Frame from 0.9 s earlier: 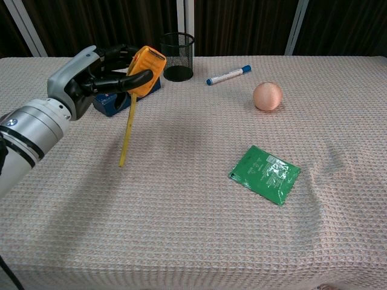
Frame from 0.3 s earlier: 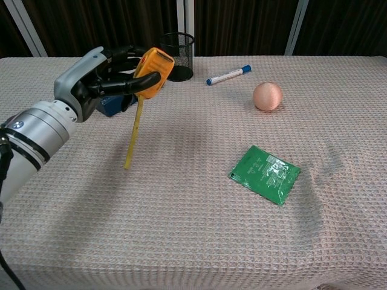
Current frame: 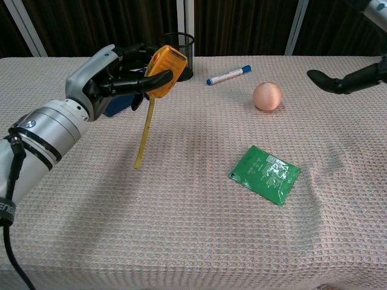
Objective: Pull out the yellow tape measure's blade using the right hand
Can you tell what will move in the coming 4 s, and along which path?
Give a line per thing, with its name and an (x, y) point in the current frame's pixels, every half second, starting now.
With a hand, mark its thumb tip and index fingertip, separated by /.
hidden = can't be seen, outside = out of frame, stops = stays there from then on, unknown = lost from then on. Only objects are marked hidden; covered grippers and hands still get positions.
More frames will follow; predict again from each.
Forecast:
yellow tape measure: (166, 71) (177, 64) (178, 66) (176, 65) (173, 68) (172, 69) (158, 70) (135, 75) (122, 82)
left robot hand: (170, 75)/(164, 52) (183, 67)/(175, 45) (184, 69)/(177, 47) (182, 68)/(174, 46) (180, 71)/(172, 48) (178, 72)/(170, 50) (163, 73)/(155, 52) (139, 79)/(134, 57) (125, 86)/(122, 62)
right robot hand: (309, 73)/(306, 2) (208, 56)/(205, 15) (195, 56)/(194, 31) (189, 56)/(189, 39) (188, 50)/(188, 42) (193, 40)/(190, 35) outside outside outside

